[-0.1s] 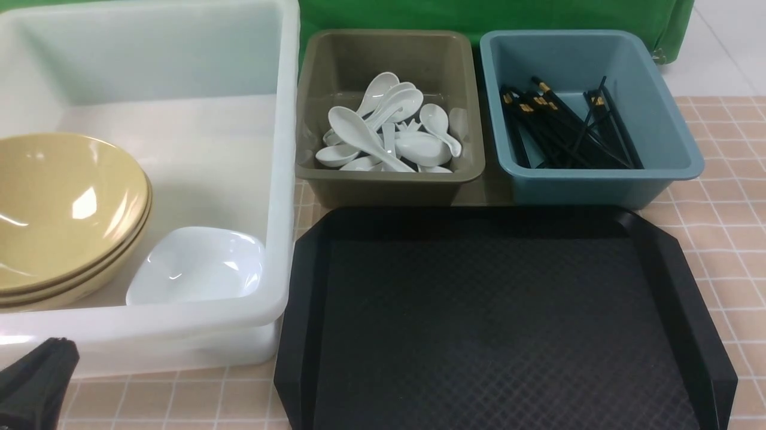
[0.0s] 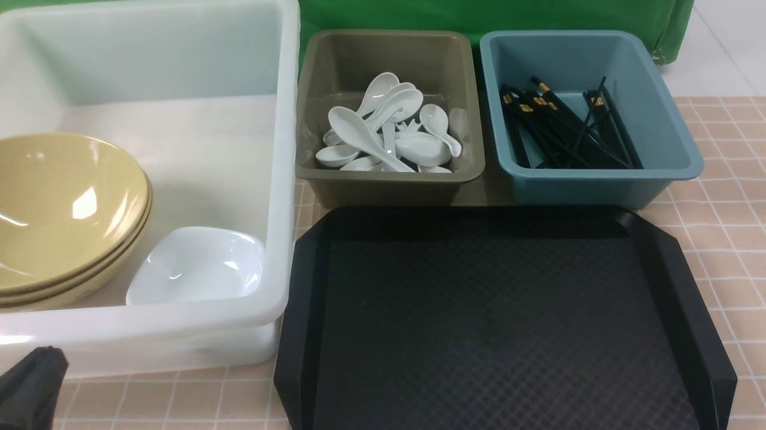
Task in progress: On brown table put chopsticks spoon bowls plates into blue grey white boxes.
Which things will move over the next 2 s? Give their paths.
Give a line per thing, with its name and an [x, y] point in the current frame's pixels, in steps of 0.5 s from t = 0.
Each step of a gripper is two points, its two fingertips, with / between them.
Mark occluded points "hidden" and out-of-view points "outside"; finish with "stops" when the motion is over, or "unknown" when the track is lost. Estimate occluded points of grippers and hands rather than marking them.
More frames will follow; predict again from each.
robot's left gripper: [51, 359]/[51, 359] [44, 387]/[44, 387] stops

